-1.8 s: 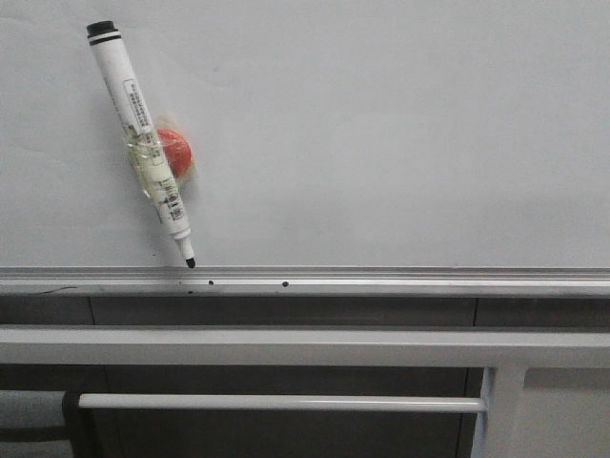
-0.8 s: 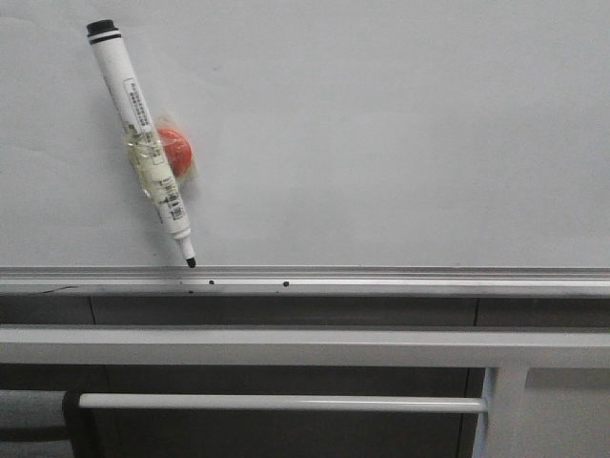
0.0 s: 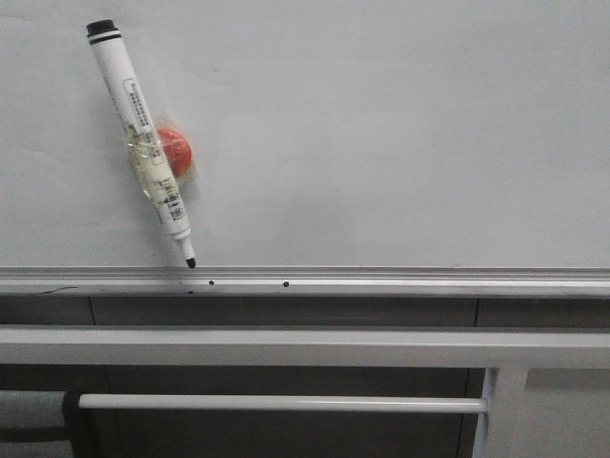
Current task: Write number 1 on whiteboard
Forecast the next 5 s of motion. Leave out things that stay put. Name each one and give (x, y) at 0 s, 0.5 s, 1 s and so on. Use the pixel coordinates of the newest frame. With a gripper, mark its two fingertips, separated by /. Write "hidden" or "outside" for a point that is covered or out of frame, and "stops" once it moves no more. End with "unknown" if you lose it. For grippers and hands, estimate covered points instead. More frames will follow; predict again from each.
white marker with red magnet: (146, 143) (146, 143) (146, 143) (146, 143) (146, 143) (146, 143) (146, 143) (146, 143) (179, 148) (223, 152) (291, 157)
robot's left gripper: outside outside outside outside (7, 193)/(49, 172) (132, 298)/(178, 280) (157, 270)/(201, 244) (174, 247)/(208, 225) (195, 239)/(205, 233) (267, 270)/(278, 271) (307, 255)/(319, 263)

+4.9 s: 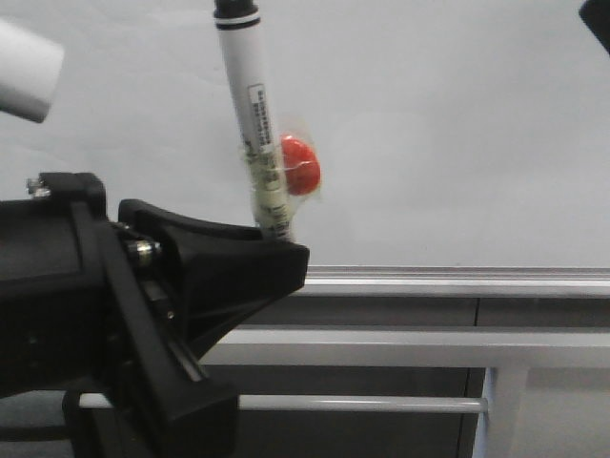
white marker with red magnet: (267, 149) (389, 191) (392, 182) (390, 187) (393, 177) (396, 167) (552, 47) (597, 50) (591, 32) (577, 11) (559, 19)
robot's left gripper: (286, 256)/(297, 263) (345, 269)/(354, 281) (334, 261)/(342, 276) (331, 268)/(339, 283) (332, 271)/(340, 287) (294, 204)/(329, 272) (166, 127)/(172, 135) (116, 24)/(116, 25) outside outside outside
robot's right gripper: outside outside (531, 65)/(549, 35) (458, 92)/(480, 52) (474, 76)/(479, 65) (491, 25)/(497, 16) outside stops

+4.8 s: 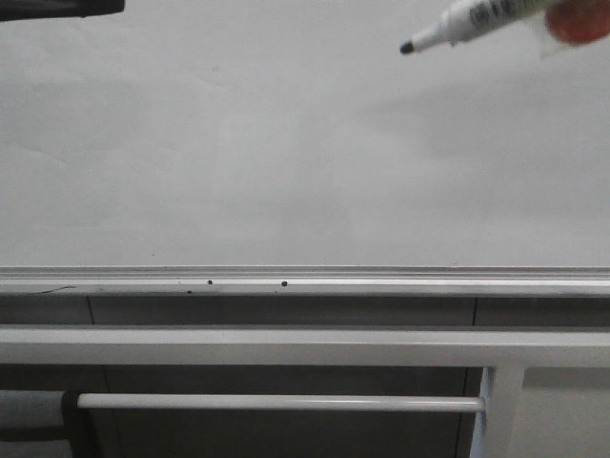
white marker with red magnet: (548, 8) (577, 36) (581, 13) (591, 27) (579, 139) (568, 160) (586, 171) (497, 165) (393, 151) (350, 126) (346, 102)
robot's left gripper: outside outside outside outside outside outside (143, 20)/(145, 21) (266, 125)/(314, 202) (302, 143)/(356, 220) (302, 140)/(352, 206) (288, 137)/(336, 195)
robot's right gripper: outside outside outside outside outside outside outside outside outside/(501, 6) outside outside

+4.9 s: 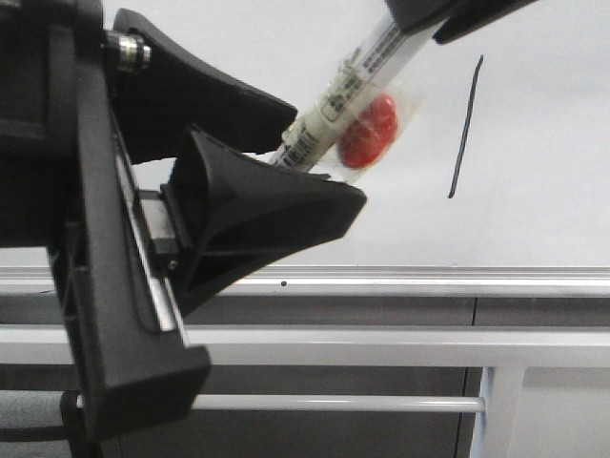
white marker with red magnet: (345, 105) (351, 92) (317, 62) (211, 41) (150, 110) (166, 153) (159, 121) (149, 107) (143, 115) (156, 114) (169, 113)
robot's left gripper: (292, 139)/(341, 198) (303, 160)/(316, 177) (270, 137)/(284, 143) (207, 138)/(221, 138) (125, 270)/(143, 271) (175, 251)/(193, 251) (156, 217)/(174, 216) (149, 184)/(165, 181) (164, 199)/(180, 197) (182, 197)/(198, 194) (186, 198)/(202, 196)

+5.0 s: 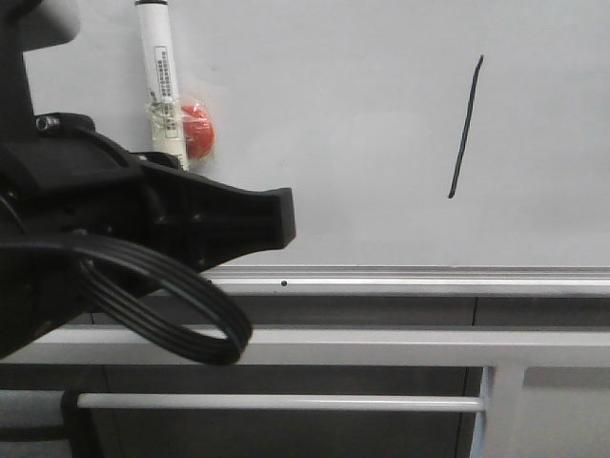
white marker with red magnet: (169, 113) (193, 124) stops
robot's left gripper: (186, 198)/(202, 196) (181, 194)/(229, 189) (164, 216)/(225, 208) (128, 216)/(174, 208) (38, 128)/(39, 128) outside stops

